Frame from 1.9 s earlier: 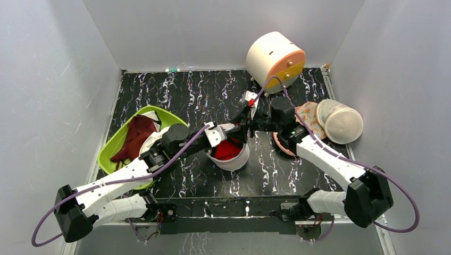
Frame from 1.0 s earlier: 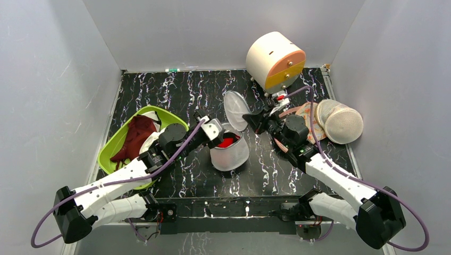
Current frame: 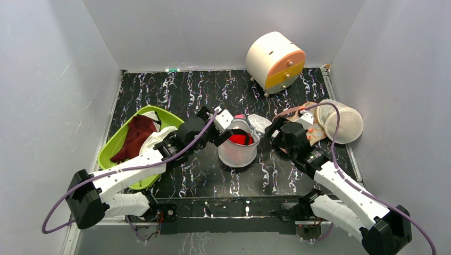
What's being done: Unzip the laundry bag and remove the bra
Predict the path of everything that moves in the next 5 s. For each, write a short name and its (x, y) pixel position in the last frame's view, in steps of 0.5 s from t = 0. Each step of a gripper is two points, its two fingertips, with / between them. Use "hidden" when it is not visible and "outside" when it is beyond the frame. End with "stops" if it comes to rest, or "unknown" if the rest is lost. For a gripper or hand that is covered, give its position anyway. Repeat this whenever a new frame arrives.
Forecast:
white mesh laundry bag: (241, 142) (240, 143) (241, 144) (241, 147) (242, 147) (243, 147) (244, 148) stops
red bra with black straps: (239, 142) (239, 141) (238, 145) (238, 149) (238, 146) (239, 146) (240, 147) (240, 150) stops
robot's left gripper: (215, 113)/(227, 128) (216, 115)/(228, 130) (216, 115)/(228, 131) (216, 115)/(228, 130) (218, 117)/(230, 133) (220, 118)/(231, 134) (224, 122)/(236, 141) (237, 127)/(248, 142) (244, 146)/(252, 149) (248, 146)/(251, 147) (251, 147)/(251, 147)
robot's right gripper: (267, 129)/(281, 136) (249, 134)/(266, 134) (247, 153)/(249, 154) (235, 163)/(238, 163) (244, 152)/(257, 151) (254, 133)/(266, 132) (251, 136)/(264, 134) (254, 141)/(254, 141) stops

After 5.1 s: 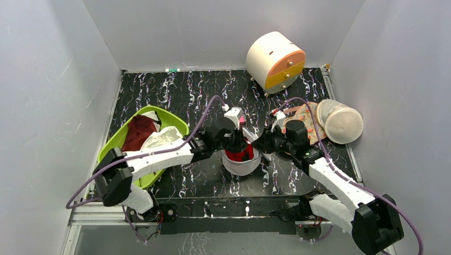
red bra with black straps: (240, 151) (242, 149) (242, 131) (221, 116) (187, 109) (162, 119) (148, 137) (146, 151) stops
robot's left gripper: (248, 145)/(248, 145) (250, 138)/(250, 138) (251, 110)/(251, 110) (218, 90)/(218, 90) (173, 90)/(173, 90) (149, 110)/(149, 110) (138, 120)/(138, 120) (144, 131)/(144, 131) (141, 135)/(153, 129) (154, 126)/(173, 116) (192, 133)/(204, 129)

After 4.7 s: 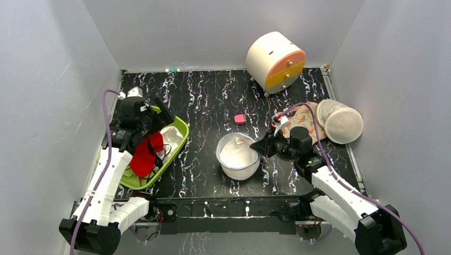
red bra with black straps: (146, 154) (146, 151) (146, 147) stops
robot's left gripper: (156, 127)/(174, 116) (197, 134)/(209, 131) (237, 140)/(245, 142) (237, 145)/(243, 146) (234, 142)/(240, 143) (237, 139)/(242, 140) (236, 139)/(240, 140) (236, 143)/(236, 143) (237, 147)/(237, 147) (240, 138)/(240, 138) (245, 145)/(245, 145)

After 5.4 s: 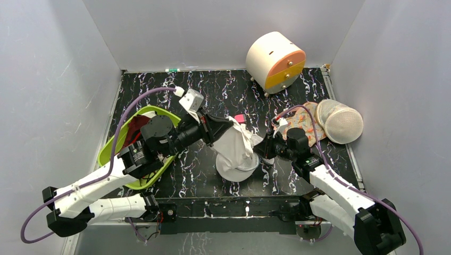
white mesh laundry bag: (240, 156) (240, 155) (240, 155) (240, 155) (240, 155) (240, 155) (240, 155) (239, 155) (239, 154) (237, 144) (238, 142)
red bra with black straps: (144, 147) (146, 154) (146, 154) (145, 155) (142, 155) (141, 151) (140, 154) stops
white bra: (235, 144) (215, 119) (181, 121) (166, 130) (146, 142) (143, 157) (147, 149) (149, 150) stops
robot's left gripper: (233, 121)/(233, 121) (206, 96)/(206, 96) (159, 107)/(159, 107) (130, 122)/(130, 122) (110, 129)/(110, 129) (118, 142)/(118, 142) (133, 137)/(133, 137) (117, 140)/(135, 126) (123, 127)/(142, 116) (156, 118)/(173, 116) (168, 121)/(185, 123)
robot's right gripper: (252, 148)/(252, 148) (252, 148)/(252, 148) (252, 148)/(252, 148) (252, 149)/(252, 149) (252, 149)/(252, 149) (252, 150)/(252, 149) (252, 150)/(252, 149) (251, 150)/(252, 150) (249, 144)/(250, 144) (245, 133)/(245, 133) (243, 130)/(255, 128)

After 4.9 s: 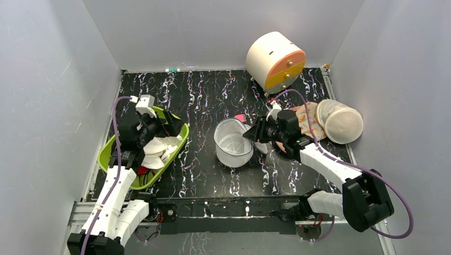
white mesh laundry bag: (237, 142) (242, 142) (243, 142) (243, 142) (242, 141) (239, 139) (235, 135) (235, 135) (228, 141) (225, 146) (226, 146)
robot's right gripper: (244, 135)/(247, 135) (251, 128)/(267, 126) (272, 136)/(287, 141) (267, 146)/(274, 159) (263, 144)/(266, 151) (260, 139)/(260, 139) (256, 122)/(256, 122) (248, 130)/(248, 130) (233, 145)/(233, 145) (223, 157)/(228, 150) (221, 149)/(231, 137)

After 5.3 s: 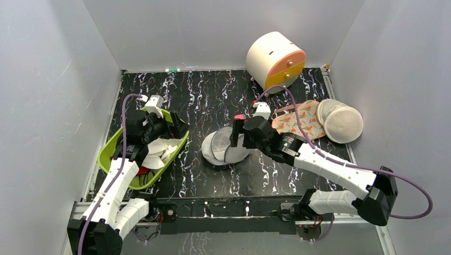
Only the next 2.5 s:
white bra: (153, 152) (140, 146) (140, 146) (139, 146) (139, 146) (146, 150)
robot's left gripper: (174, 124)/(190, 126) (200, 142)/(212, 142) (217, 155)/(227, 153) (202, 151)/(216, 148) (180, 142)/(198, 139) (153, 98)/(174, 92)
robot's right gripper: (231, 138)/(252, 138) (238, 139)/(246, 142) (231, 136)/(231, 136) (220, 146)/(225, 145) (215, 138)/(232, 131) (267, 100)/(288, 101)

